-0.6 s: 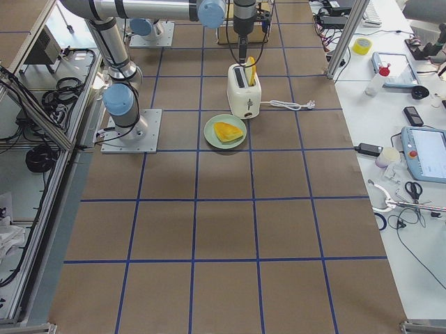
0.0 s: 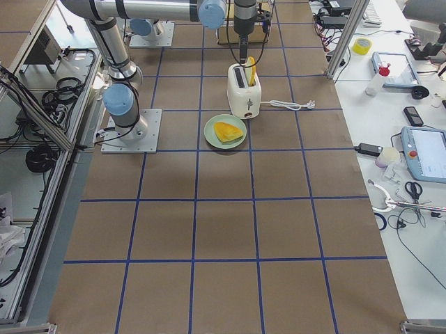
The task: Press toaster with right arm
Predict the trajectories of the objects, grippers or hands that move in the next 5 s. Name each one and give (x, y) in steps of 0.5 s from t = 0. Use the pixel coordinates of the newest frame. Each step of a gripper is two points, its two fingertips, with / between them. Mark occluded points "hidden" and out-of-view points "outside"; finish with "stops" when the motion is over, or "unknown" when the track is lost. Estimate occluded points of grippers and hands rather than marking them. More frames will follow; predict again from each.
black robot gripper: (243, 63)/(243, 61) (244, 64)/(244, 62) (244, 66)/(244, 64) (245, 69)/(245, 67) (247, 73)/(247, 71) (248, 77)/(248, 75) (250, 86)/(250, 84) (252, 97)/(252, 95) (250, 102)/(250, 100) (249, 106)/(249, 104) (249, 107)/(249, 105)

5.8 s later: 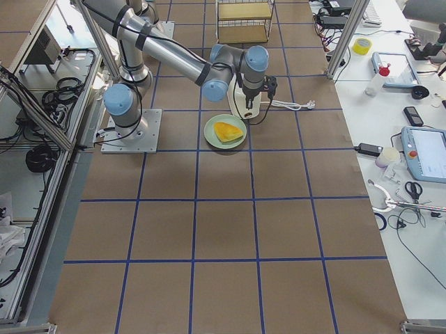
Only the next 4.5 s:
black robot gripper: (249, 109)/(249, 106) (249, 110)/(249, 107) (249, 110)/(249, 108) (250, 111)/(250, 109) (251, 110)/(251, 108) (252, 105)/(252, 103) (253, 97)/(253, 95) (252, 86)/(252, 84) (249, 72)/(249, 70) (247, 63)/(247, 61)

